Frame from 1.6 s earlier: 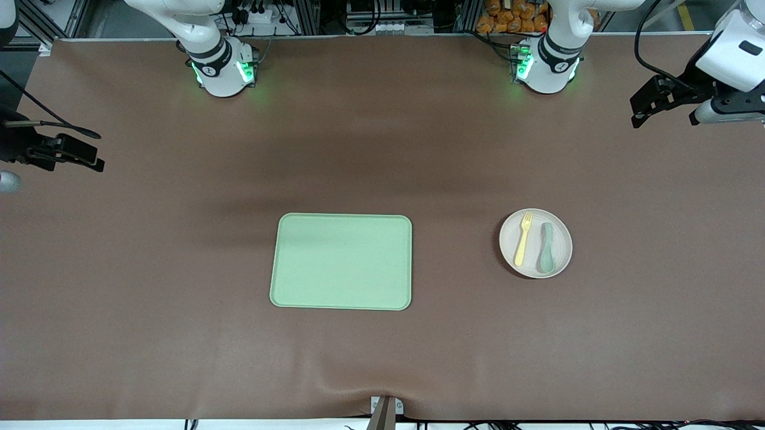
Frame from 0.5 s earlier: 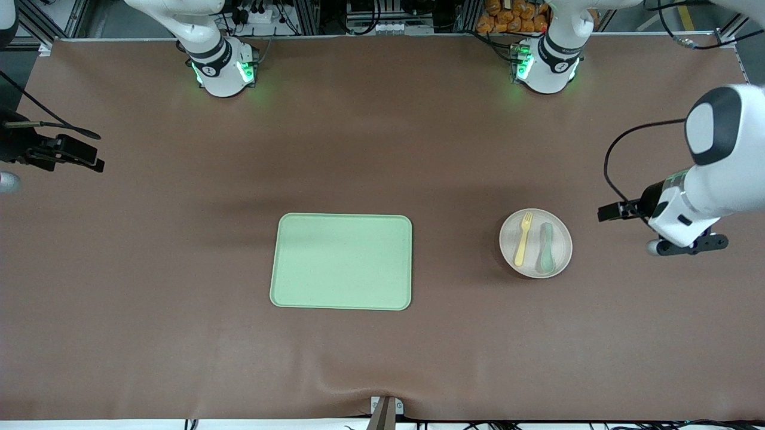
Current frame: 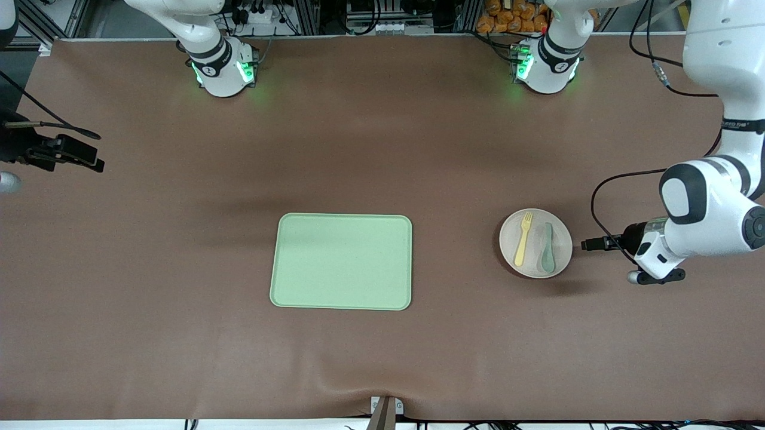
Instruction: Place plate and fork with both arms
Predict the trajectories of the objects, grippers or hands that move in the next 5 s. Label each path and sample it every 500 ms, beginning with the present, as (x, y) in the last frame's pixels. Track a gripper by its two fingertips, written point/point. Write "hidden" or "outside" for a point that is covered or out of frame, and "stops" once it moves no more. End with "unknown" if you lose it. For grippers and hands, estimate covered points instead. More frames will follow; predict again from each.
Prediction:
beige round plate: (535, 244) (535, 244) (535, 244) (535, 244) (535, 244) (532, 245) (512, 246) (471, 249) (429, 252) (392, 260) (371, 266)
yellow fork: (522, 240) (522, 240) (522, 240) (522, 240) (522, 241) (519, 241) (500, 241) (460, 245) (417, 249) (381, 259) (361, 265)
grey-green spoon: (547, 247) (547, 247) (547, 247) (547, 248) (547, 249) (544, 250) (524, 252) (485, 254) (443, 254) (406, 262) (386, 267)
robot's left gripper: (583, 246)/(612, 243) (574, 247)/(590, 246) (570, 245)/(582, 245) (567, 244)/(577, 244) (564, 243)/(567, 243) (564, 243)/(565, 243) (546, 246)/(548, 246) (508, 248)/(510, 248) (462, 244)/(463, 244) (419, 247)/(420, 247) (396, 257)/(397, 257)

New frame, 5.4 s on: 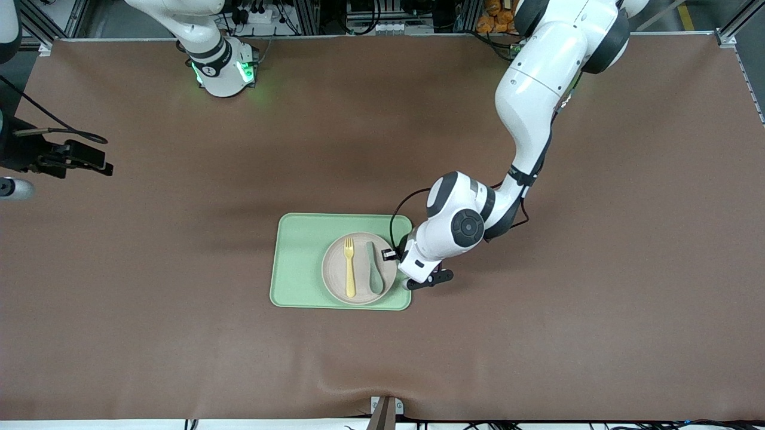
robot's left gripper: (390, 255)/(391, 255) (390, 255)/(391, 254) (386, 256)/(396, 254) (381, 256)/(413, 253) (441, 238)/(483, 240) (543, 185)/(593, 189) (591, 175)/(640, 175) (591, 173)/(641, 172) (593, 153)/(643, 152) (600, 145)/(649, 142) (598, 144)/(647, 141)
robot's right gripper: (67, 174)/(110, 171) (106, 180)/(150, 176) (140, 193)/(183, 189) (197, 227)/(238, 222) (257, 266)/(294, 262) (312, 277)/(342, 272) (328, 274)/(350, 270) (335, 270)/(354, 266) (338, 270)/(354, 267) (343, 271)/(346, 270) (339, 273)/(342, 272)

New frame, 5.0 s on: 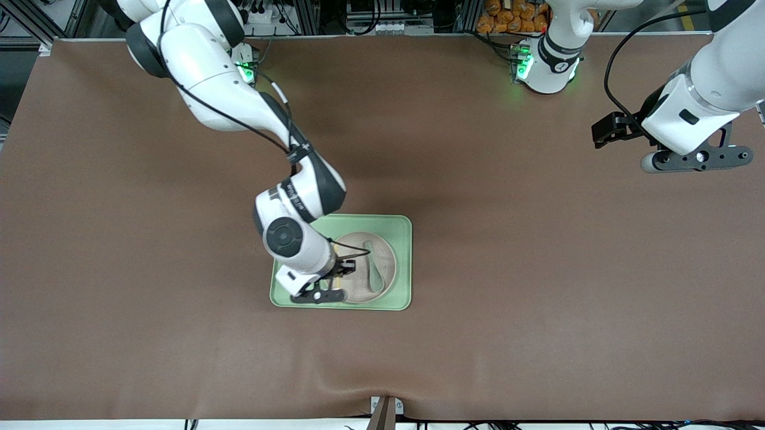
yellow fork: (336, 271) (301, 279) (306, 271) stops
robot's left gripper: (598, 144)/(647, 141) (595, 144)/(644, 141) (596, 144)/(645, 141) (596, 145)/(646, 142) (597, 145)/(646, 142) (600, 146)/(649, 142) (618, 151)/(666, 145) (621, 169)/(670, 165) (636, 176)/(686, 172) (641, 157)/(692, 154) (643, 151)/(694, 147)
robot's right gripper: (337, 274)/(340, 274) (302, 281)/(305, 281) (302, 269)/(307, 268) (287, 266)/(310, 265) (231, 275)/(266, 277) (160, 252)/(198, 256) (99, 205)/(141, 211) (87, 160)/(131, 167) (71, 174)/(116, 182) (65, 166)/(112, 172) (63, 167)/(110, 173)

